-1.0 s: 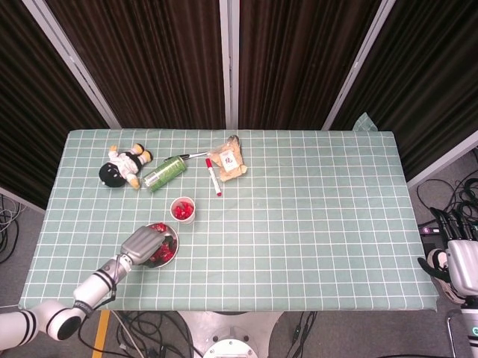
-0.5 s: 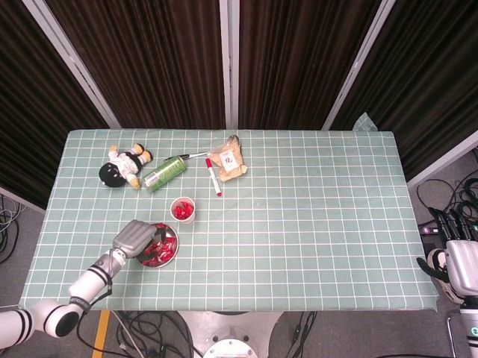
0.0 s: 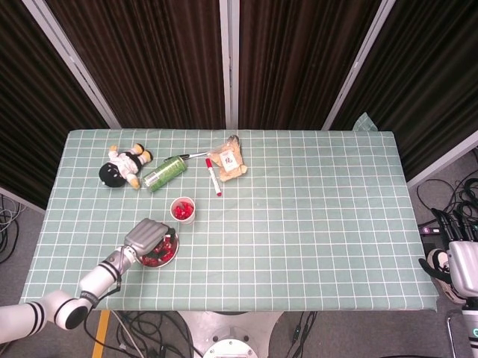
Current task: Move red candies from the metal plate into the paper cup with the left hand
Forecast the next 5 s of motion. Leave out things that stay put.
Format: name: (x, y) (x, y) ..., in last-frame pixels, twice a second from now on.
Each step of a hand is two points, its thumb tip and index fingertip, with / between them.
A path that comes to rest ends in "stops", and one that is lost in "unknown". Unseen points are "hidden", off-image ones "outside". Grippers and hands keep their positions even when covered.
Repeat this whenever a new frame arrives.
red wrapped candy: (167, 245) (161, 245) (155, 240) (156, 239) (159, 238) (161, 239) (162, 239) (163, 239) (164, 239) (162, 227) (162, 213)
left robot hand: (160, 256)/(173, 240) (160, 254)/(168, 240) (150, 253)/(160, 236) (151, 245)/(159, 230) (153, 243)/(160, 228) (157, 246)/(165, 230) (156, 244)/(165, 229) (157, 245)/(166, 229) (159, 245)/(165, 232) (157, 233)/(162, 221) (159, 219)/(162, 208)

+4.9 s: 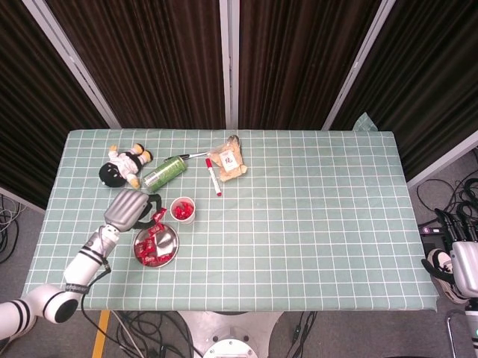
red wrapped candy: (159, 215) (175, 207) (180, 206) stops
red wrapped candy: (149, 246) (149, 246) (149, 246) (150, 246) (150, 244) (151, 244) (154, 244) (154, 244) (154, 238) (159, 212) (172, 208)
left robot hand: (155, 221)/(158, 210) (173, 212)/(176, 202) (164, 211)/(173, 189) (144, 242)/(150, 229) (146, 250)/(156, 233) (147, 248)/(156, 233) (152, 249)/(160, 238) (151, 249)/(158, 238) (151, 243)/(157, 233) (157, 218)/(160, 208) (171, 214)/(176, 202)

